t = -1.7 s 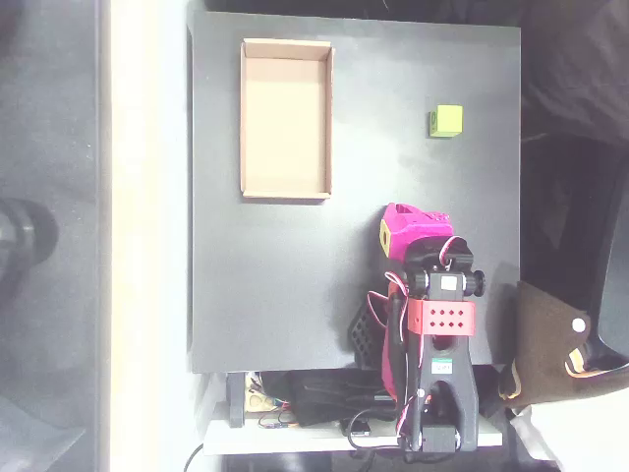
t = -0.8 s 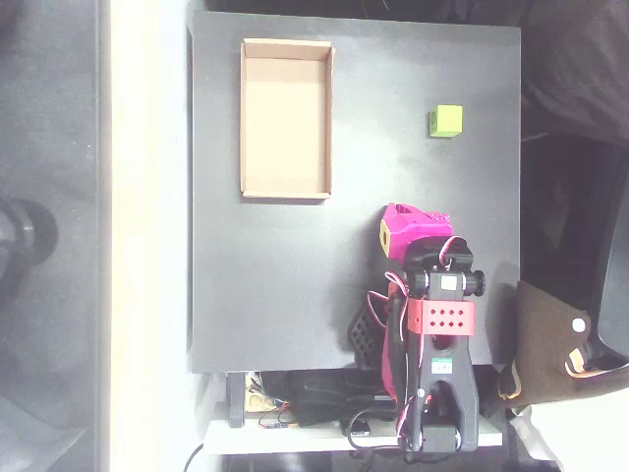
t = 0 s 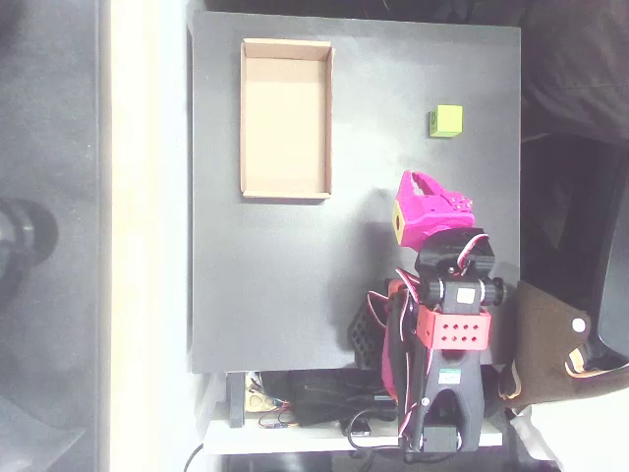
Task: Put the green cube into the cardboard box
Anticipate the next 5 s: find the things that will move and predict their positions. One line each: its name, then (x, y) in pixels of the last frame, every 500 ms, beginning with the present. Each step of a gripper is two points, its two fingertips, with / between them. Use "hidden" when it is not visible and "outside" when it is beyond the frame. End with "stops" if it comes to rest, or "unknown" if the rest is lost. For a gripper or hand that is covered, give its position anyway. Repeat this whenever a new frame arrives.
gripper: (411, 173)/(411, 173) (437, 128)/(437, 128) (477, 30)/(477, 30) outside (504, 34)/(504, 34) (486, 52)/(499, 56) (460, 91)/(492, 102) (426, 93)/(459, 98) (424, 100)/(464, 107) (440, 101)/(481, 111) (426, 128)/(465, 137)

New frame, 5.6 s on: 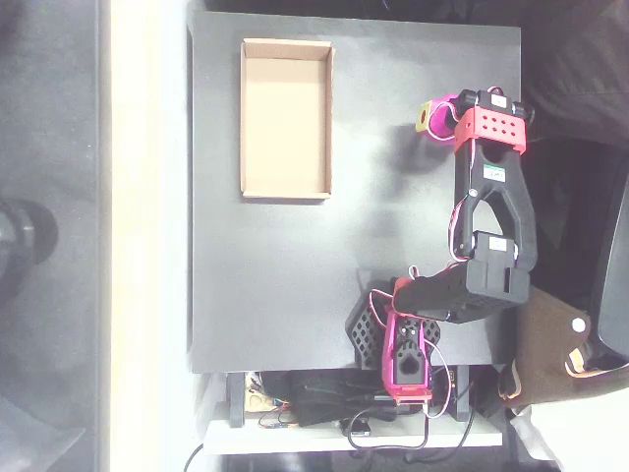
green cube: hidden hidden hidden (474, 80) (474, 3) (369, 5) (283, 29) (275, 70) hidden hidden hidden
gripper: (426, 130)/(464, 139) (426, 130)/(443, 134) (430, 122)/(447, 126) (454, 82)/(474, 87) (452, 10)/(475, 13) (348, 10)/(372, 5) (269, 41)/(291, 30) (254, 76)/(273, 65) (270, 117)/(286, 107) (270, 129)/(286, 120) (270, 132)/(286, 123)

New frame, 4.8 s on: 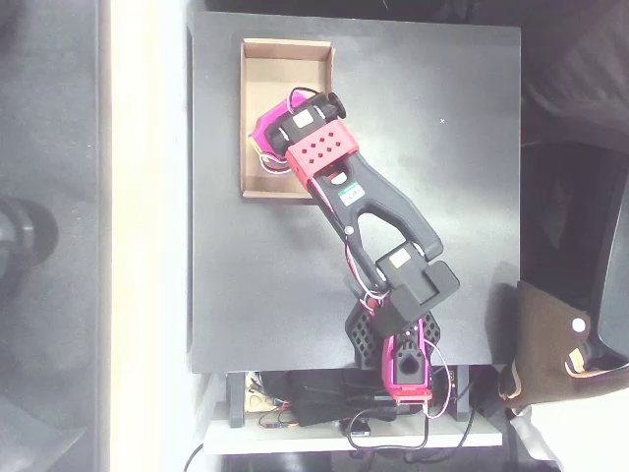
gripper: (270, 132)/(286, 122) (270, 132)/(286, 122) (270, 132)/(306, 110) (271, 132)/(311, 107) (264, 105)/(310, 78) (262, 82)/(316, 50) (349, 38)/(415, 20) (451, 24)/(517, 28) (451, 70)/(514, 76) (429, 142)/(485, 146) (413, 168)/(463, 171)

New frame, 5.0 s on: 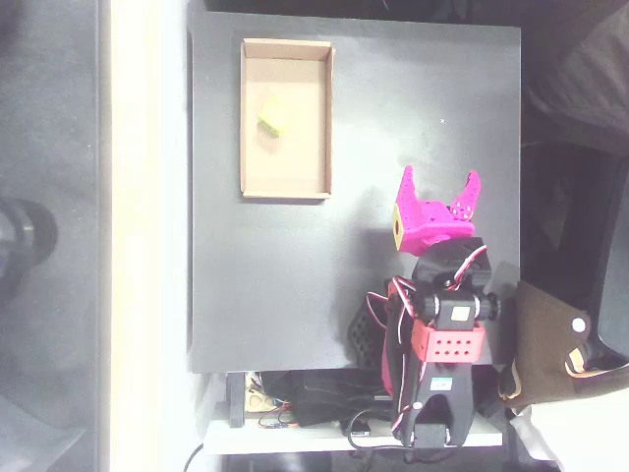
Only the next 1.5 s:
gripper: (413, 168)/(463, 171) (402, 183)/(449, 186) (401, 184)/(422, 185) (397, 205)/(401, 205)

